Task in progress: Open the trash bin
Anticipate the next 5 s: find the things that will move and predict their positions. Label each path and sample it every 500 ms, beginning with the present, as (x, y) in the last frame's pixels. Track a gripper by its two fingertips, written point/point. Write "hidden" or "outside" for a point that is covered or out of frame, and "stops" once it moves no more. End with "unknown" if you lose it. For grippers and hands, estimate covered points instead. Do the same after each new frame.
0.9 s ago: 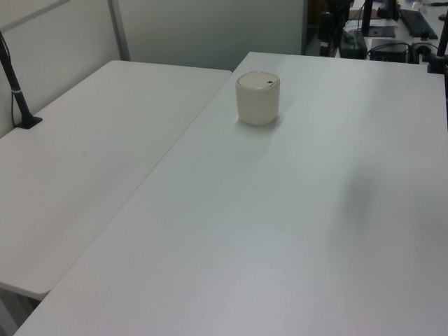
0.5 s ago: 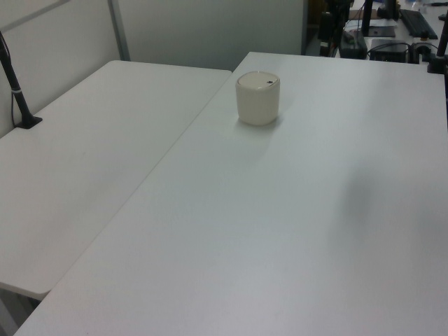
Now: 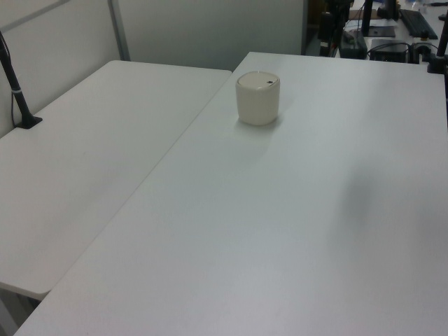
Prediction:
cream trash bin lid: (257, 80) (257, 80) (257, 80) (257, 80) (257, 80) (257, 80) (257, 80) (256, 80) (253, 75) (249, 67) (246, 62)
gripper: (336, 43)/(325, 55) (336, 43)/(326, 55) (320, 41)/(314, 53) (288, 42)/(286, 43) (276, 44)/(276, 44) (269, 63)/(269, 63) (267, 73)/(267, 73) (267, 82)/(267, 82) (267, 69)/(267, 69) (281, 43)/(280, 43) (311, 43)/(307, 44)

